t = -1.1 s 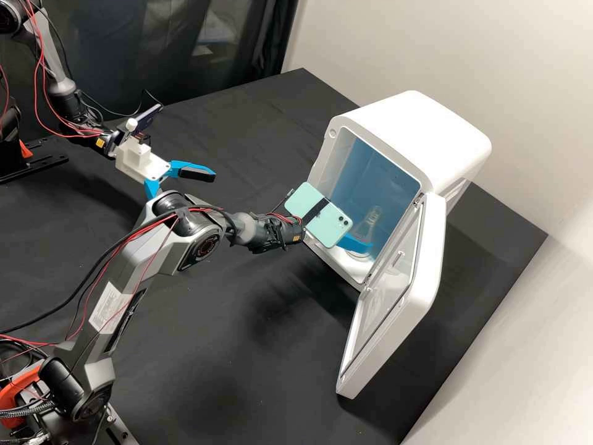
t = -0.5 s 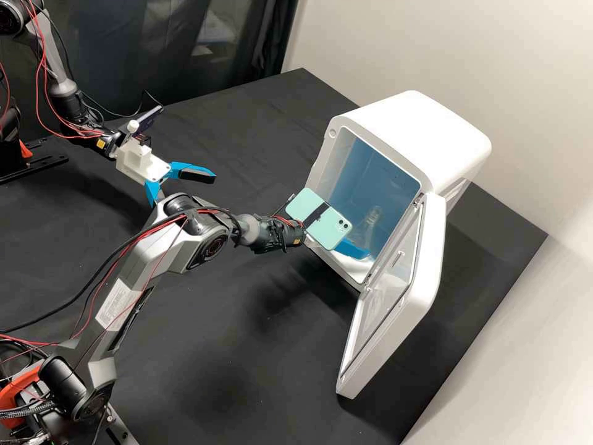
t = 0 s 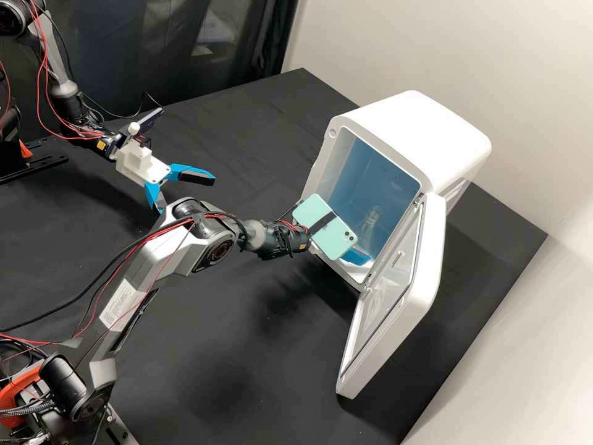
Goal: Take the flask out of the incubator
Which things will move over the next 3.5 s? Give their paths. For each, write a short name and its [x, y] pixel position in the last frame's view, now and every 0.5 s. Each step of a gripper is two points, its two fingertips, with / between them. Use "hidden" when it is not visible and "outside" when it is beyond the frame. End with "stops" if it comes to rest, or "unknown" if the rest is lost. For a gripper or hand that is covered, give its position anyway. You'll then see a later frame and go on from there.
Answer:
robot's left gripper: [167, 216]/[208, 178] [164, 219]/[207, 181] [163, 220]/[206, 182] [159, 223]/[204, 185] [155, 226]/[201, 189] [153, 226]/[200, 189] stops
robot's right gripper: [351, 250] [352, 250] [353, 252] [351, 255] [345, 263] [346, 267] [333, 267] [322, 245]

